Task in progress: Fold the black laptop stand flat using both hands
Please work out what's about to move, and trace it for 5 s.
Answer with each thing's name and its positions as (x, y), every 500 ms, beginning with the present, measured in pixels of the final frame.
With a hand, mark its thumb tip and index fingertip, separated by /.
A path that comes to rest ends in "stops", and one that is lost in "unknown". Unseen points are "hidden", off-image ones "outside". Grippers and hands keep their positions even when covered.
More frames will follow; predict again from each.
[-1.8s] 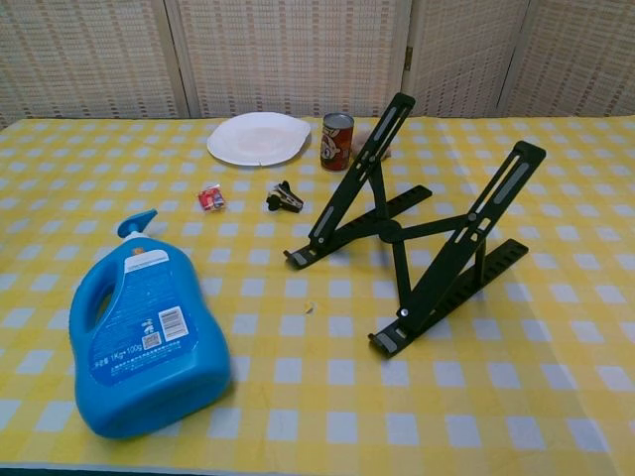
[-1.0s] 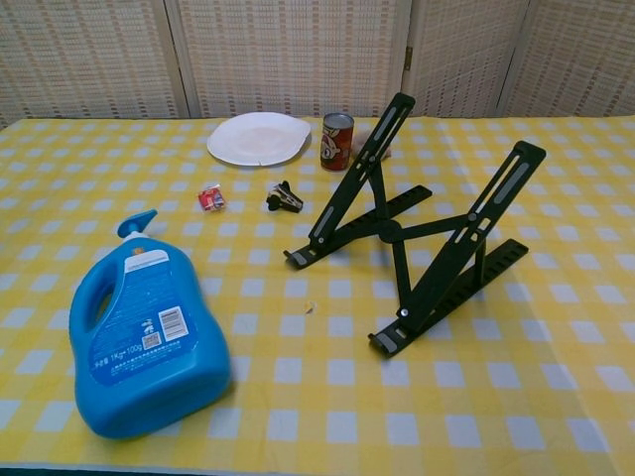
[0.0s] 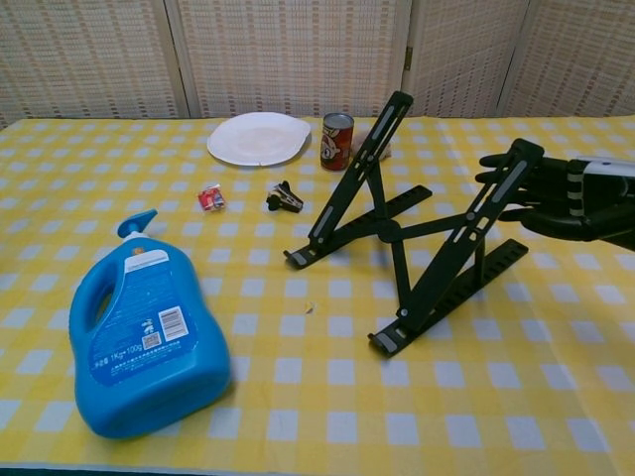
black folding laptop stand: (414, 231) (399, 233) (391, 234) (394, 233) (397, 234) (391, 240) (391, 247) (391, 248) (391, 248) (391, 248) (386, 251)
left robot hand: outside outside outside outside outside outside outside outside (66, 202)/(102, 111) (61, 214)/(96, 119) (34, 229)/(70, 131)
right robot hand: (521, 220)/(480, 162) (469, 220)/(405, 145) (442, 226)/(368, 142) (460, 243)/(393, 166) (469, 266)/(411, 197) (456, 289)/(402, 222) (459, 301)/(405, 229) (504, 259)/(438, 185) (497, 213)/(427, 151) (399, 188)/(345, 151) (328, 182)/(283, 157)

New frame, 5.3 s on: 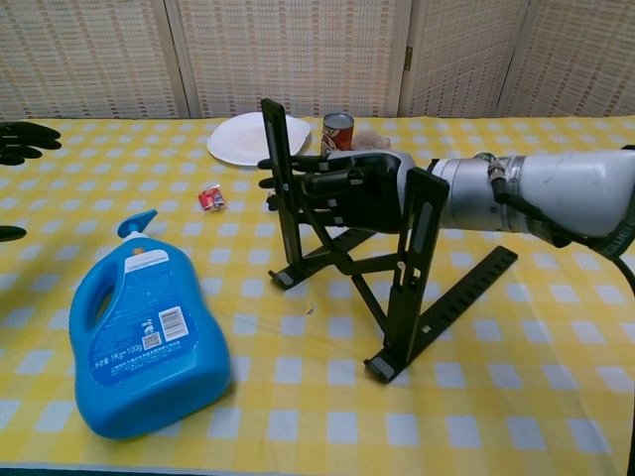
black folding laptop stand: (379, 255) (376, 277) (375, 282) (375, 282) (371, 291) (370, 293) (384, 281) (384, 305) stops
left robot hand: (25, 233)/(60, 135) (37, 235)/(73, 137) (39, 232)/(73, 133) (40, 226)/(74, 126) (32, 227)/(67, 124) (30, 228)/(66, 125) (31, 226)/(69, 123) (57, 213)/(100, 109) (135, 208)/(188, 116) (220, 234)/(275, 148) (257, 257)/(298, 201)
right robot hand: (303, 185)/(258, 165) (308, 210)/(243, 194) (358, 196)/(281, 175) (480, 275)/(392, 187) (467, 313)/(381, 216) (458, 327)/(373, 224) (468, 254)/(423, 163) (554, 172)/(522, 77) (542, 236)/(479, 120) (509, 290)/(433, 201) (499, 278)/(452, 232)

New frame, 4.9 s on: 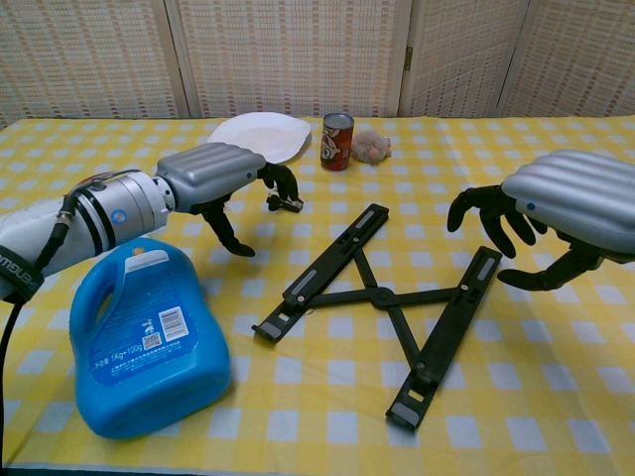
black folding laptop stand: (384, 305) (384, 305) (384, 305) (388, 308) (391, 310) (391, 311) (380, 307) (367, 312) stops
left robot hand: (253, 253)/(295, 196) (272, 272)/(312, 220) (286, 287)/(325, 234) (291, 290)/(329, 236) (294, 293)/(332, 239) (296, 300)/(336, 246) (303, 308)/(341, 256) (314, 318)/(351, 264) (295, 284)/(346, 204) (251, 215)/(297, 120) (200, 200)/(241, 102)
right robot hand: (499, 276)/(451, 229) (497, 287)/(455, 246) (488, 303)/(449, 267) (489, 308)/(448, 272) (486, 309)/(447, 277) (477, 309)/(440, 280) (452, 301)/(417, 273) (423, 302)/(387, 273) (420, 302)/(350, 235) (420, 343)/(322, 285) (409, 345)/(309, 296)

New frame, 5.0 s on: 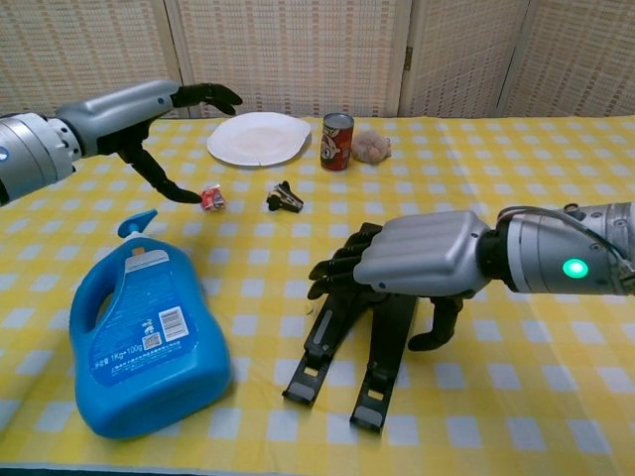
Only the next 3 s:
left robot hand: (200, 200)/(241, 102) (196, 202)/(235, 103) (195, 206)/(233, 107) (192, 205)/(229, 105) (168, 186)/(200, 86) (109, 163)/(132, 58) outside
right robot hand: (409, 345)/(309, 296) (418, 342)/(321, 302) (411, 341)/(315, 302) (389, 324)/(335, 301) (403, 284)/(321, 222) (513, 216)/(440, 137) outside

